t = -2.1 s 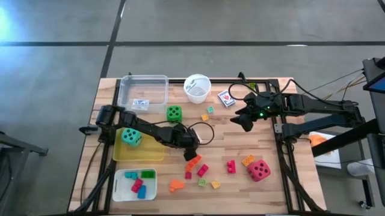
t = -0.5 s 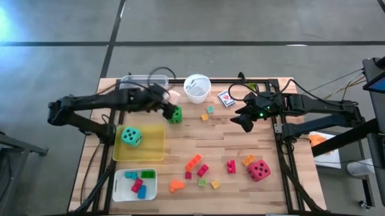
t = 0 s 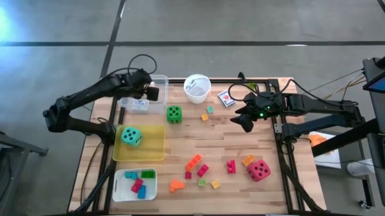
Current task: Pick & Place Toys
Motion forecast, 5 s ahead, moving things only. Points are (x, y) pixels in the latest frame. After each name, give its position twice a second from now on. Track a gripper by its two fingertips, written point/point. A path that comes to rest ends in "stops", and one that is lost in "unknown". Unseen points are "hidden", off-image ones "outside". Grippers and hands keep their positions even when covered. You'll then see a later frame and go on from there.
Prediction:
red and white card box: (147, 88) (143, 89) (144, 93) (146, 97) (147, 100) (147, 100) (146, 101) (146, 104) stops
robot's left gripper: (141, 91)/(151, 93) (139, 91)/(150, 92) (143, 95)/(154, 96) (144, 97)/(155, 98) (146, 100)/(156, 102) (144, 100)/(154, 101) (143, 102)/(153, 103) (142, 108)/(152, 109) (141, 108)/(153, 109) (138, 107)/(152, 109) (139, 99)/(153, 101)

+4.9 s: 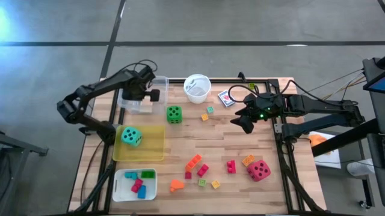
large pink die: (259, 170) (259, 170) (259, 170) (259, 171) (259, 171) (259, 171) (259, 173) (259, 174) (256, 175) (253, 173) (230, 154)
robot's left gripper: (139, 100)/(153, 101) (146, 108)/(157, 112) (151, 116)/(159, 121) (173, 117)/(176, 125) (174, 122)/(177, 130) (175, 122)/(178, 129) (175, 122)/(178, 129) (175, 122)/(178, 130) (173, 123)/(177, 130) (173, 123)/(177, 129) (176, 115)/(180, 123)
robot's right gripper: (230, 122)/(235, 115) (233, 130)/(236, 122) (244, 137)/(247, 128) (260, 154)/(261, 144) (260, 167)/(257, 156) (263, 173)/(260, 163) (263, 176)/(259, 166) (261, 174)/(259, 169) (260, 175)/(258, 170) (258, 172)/(257, 169) (236, 152)/(236, 151)

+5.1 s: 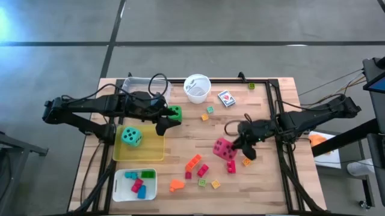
large pink die: (224, 149) (209, 133) (206, 131) (199, 132) (192, 134) (192, 134) (192, 135) (188, 137) (180, 138) (159, 138) (150, 138)
robot's left gripper: (176, 114)/(180, 123) (183, 118)/(184, 131) (189, 123)/(189, 140) (193, 123)/(192, 140) (192, 124)/(191, 142) (192, 129)/(191, 139) (191, 131)/(190, 140) (186, 131)/(185, 139) (178, 133)/(178, 139) (153, 131)/(154, 136) (149, 132)/(150, 137)
robot's right gripper: (232, 148)/(232, 147) (217, 133)/(217, 132) (214, 130)/(214, 129) (206, 129)/(206, 129) (199, 130)/(199, 130) (199, 131)/(199, 131) (199, 133)/(199, 131) (199, 134)/(200, 128) (203, 135)/(207, 129) stops

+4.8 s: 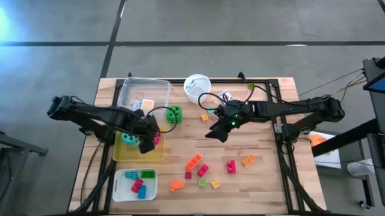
robot's left gripper: (150, 131)/(152, 136) (151, 131)/(153, 135) (151, 131)/(152, 135) (149, 132)/(150, 136) (149, 133)/(150, 137) (148, 131)/(153, 144) (151, 131)/(155, 144) (161, 132)/(167, 144) (168, 132)/(174, 143) stops
robot's right gripper: (205, 136)/(209, 130) (205, 137)/(210, 130) (207, 137)/(211, 131) (207, 137)/(211, 131) (207, 137)/(211, 130) (207, 137)/(211, 130) (207, 137)/(211, 130) (227, 150)/(232, 142) (245, 161)/(241, 147) (250, 165)/(244, 153) (250, 164)/(245, 153)

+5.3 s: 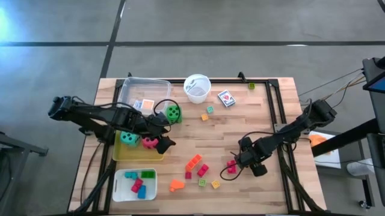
light orange toy brick: hidden hidden hidden (206, 132) hidden hidden hidden hidden (186, 145) (154, 168) hidden
robot's left gripper: (168, 132)/(175, 143) (168, 132)/(175, 143) (177, 133)/(186, 136) (190, 132)/(199, 132) (190, 134)/(198, 134) (192, 134)/(197, 134) (194, 134)/(196, 134) (194, 135)/(194, 135) (184, 141)/(184, 141) (149, 162)/(149, 162) (126, 180)/(126, 181)
robot's right gripper: (250, 162)/(246, 155) (247, 163)/(245, 158) (226, 153)/(226, 148) (206, 137)/(207, 131) (197, 138)/(197, 132) (197, 138)/(197, 132) (196, 138)/(196, 132) (194, 141)/(195, 129) (200, 139)/(200, 125) (204, 132)/(207, 118) (204, 130)/(207, 116)

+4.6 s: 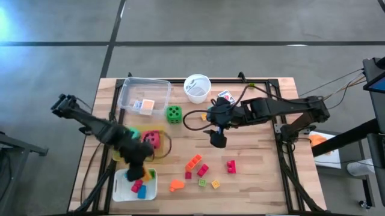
light orange toy brick: (146, 174) hidden hidden hidden (129, 189) stops
robot's left gripper: (142, 169)/(142, 170) (126, 183)/(127, 184) (122, 186)/(123, 186) (122, 186)/(122, 186) (124, 186)/(124, 186) (124, 185)/(125, 186) (121, 183)/(129, 189) (128, 181)/(133, 188) (126, 174)/(132, 181) (129, 171)/(135, 178) (137, 167)/(142, 174)
robot's right gripper: (204, 131)/(207, 118) (204, 130)/(207, 117) (206, 131)/(208, 117) (207, 132)/(209, 118) (207, 132)/(209, 118) (207, 132)/(209, 118) (207, 132)/(209, 118) (206, 120)/(211, 109) (222, 90)/(231, 84) (241, 83)/(252, 82) (246, 86)/(256, 87)

